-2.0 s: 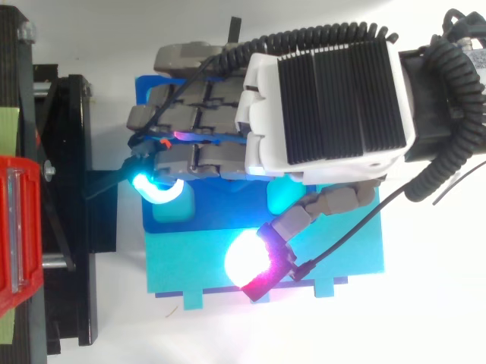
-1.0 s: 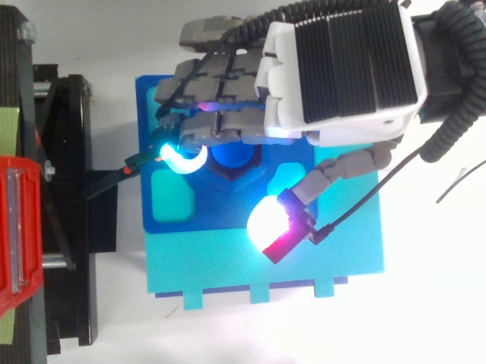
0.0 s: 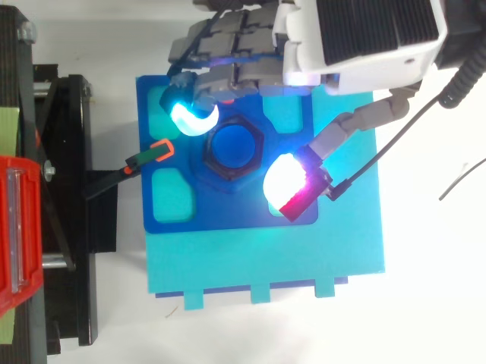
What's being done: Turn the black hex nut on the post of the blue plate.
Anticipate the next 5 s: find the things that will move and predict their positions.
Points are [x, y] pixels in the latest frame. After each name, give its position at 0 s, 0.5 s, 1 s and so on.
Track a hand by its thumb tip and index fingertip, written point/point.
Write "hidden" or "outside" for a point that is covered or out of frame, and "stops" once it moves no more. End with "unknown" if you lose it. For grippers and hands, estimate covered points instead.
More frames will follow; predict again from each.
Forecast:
five-fingered robot hand: [281, 185]/[197, 122] [268, 213]/[179, 145] [252, 254]/[166, 181] [249, 272]/[162, 201] [252, 259]/[169, 196] [255, 235]/[174, 184] [256, 223]/[176, 173] [261, 210]/[181, 159] [266, 189]/[185, 138] [269, 176]/[190, 123] [269, 191]/[187, 128]

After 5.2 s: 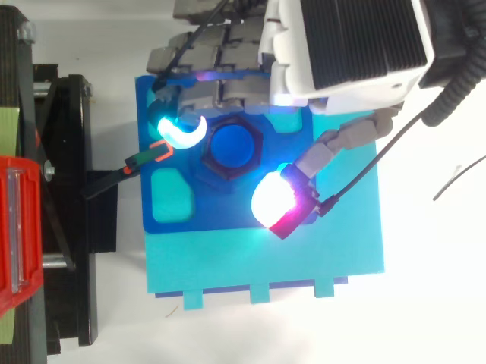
five-fingered robot hand: [269, 202]/[185, 135] [266, 209]/[181, 146] [265, 209]/[183, 147] [266, 207]/[185, 145] [272, 199]/[189, 137] [281, 188]/[197, 125] [281, 184]/[196, 121] [270, 196]/[183, 139] [254, 207]/[171, 165] [250, 200]/[171, 171] [248, 195]/[172, 173]

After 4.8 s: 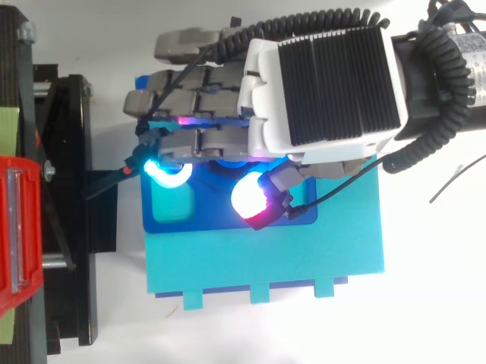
five-fingered robot hand: [247, 196]/[171, 174] [249, 193]/[173, 171] [249, 192]/[174, 167] [248, 193]/[175, 165] [251, 190]/[178, 161] [251, 190]/[182, 158] [249, 192]/[183, 158] [248, 193]/[183, 158] [248, 193]/[183, 159] [245, 199]/[176, 161] [248, 221]/[156, 167]

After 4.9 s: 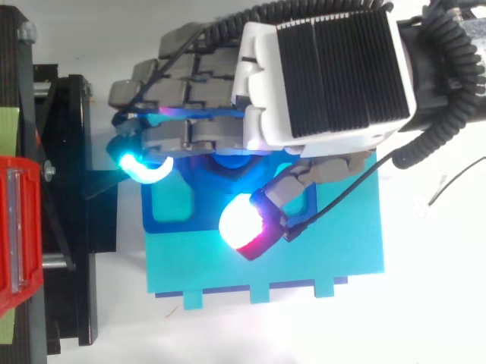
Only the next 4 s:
five-fingered robot hand: [237, 223]/[149, 170] [292, 215]/[185, 153] outside outside outside outside outside outside outside

